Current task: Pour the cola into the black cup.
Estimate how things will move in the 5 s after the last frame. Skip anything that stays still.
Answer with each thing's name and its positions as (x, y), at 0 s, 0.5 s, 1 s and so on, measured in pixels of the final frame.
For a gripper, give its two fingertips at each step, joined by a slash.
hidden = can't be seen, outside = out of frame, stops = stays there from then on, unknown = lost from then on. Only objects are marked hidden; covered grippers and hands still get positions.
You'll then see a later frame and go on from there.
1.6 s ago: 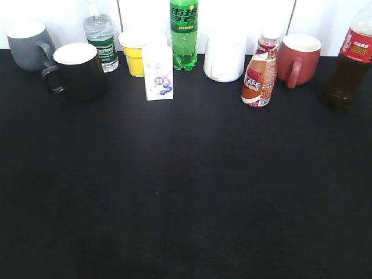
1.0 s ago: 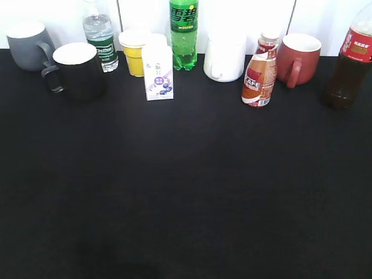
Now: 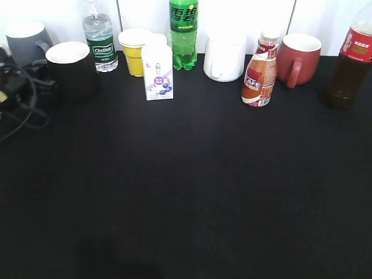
black mug with white interior: (71, 70) (61, 80) (56, 86) (58, 87) (59, 87) (61, 89) (81, 103) (111, 118) (111, 118) (110, 117) (109, 115)
cola bottle with red label: (354, 57) (354, 57) (354, 57) (354, 57) (354, 57) (355, 52) (350, 17) (227, 22) (191, 37) (183, 37) (181, 31)
robot's left gripper: (33, 70)/(43, 70) (33, 51)/(35, 51) (35, 72)/(37, 72) (35, 69)/(37, 69) (34, 66)/(36, 67) (34, 66)/(36, 67) (66, 80)/(68, 81) (97, 89)/(99, 90) stops
robot's right gripper: outside outside outside (362, 86)/outside (334, 72)/(367, 75) (337, 70)/(358, 71) (334, 9)/(358, 2) (200, 39)/(218, 22) (191, 49)/(198, 24) (199, 31)/(201, 6) (200, 27)/(200, 2)

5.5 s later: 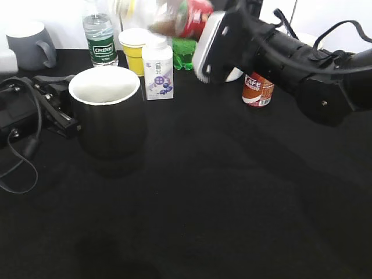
black mug with white interior: (108, 112) (88, 90) (49, 69) (58, 70) (63, 71) stops
cola bottle with red label: (187, 19) (222, 14) (338, 35) (353, 37) (360, 41) (355, 48) (350, 55) (348, 57) stops
robot's left gripper: (90, 82)/(92, 83) (61, 67)/(63, 68) (17, 60)/(19, 60) (32, 67)/(41, 67) outside/(1, 74) outside outside outside outside stops
robot's right gripper: (195, 29)/(204, 3) (192, 29)/(212, 20) (308, 47)/(332, 45) (317, 46)/(340, 45) (362, 42)/outside (330, 63)/(350, 62) (331, 69)/(363, 68) outside outside stops

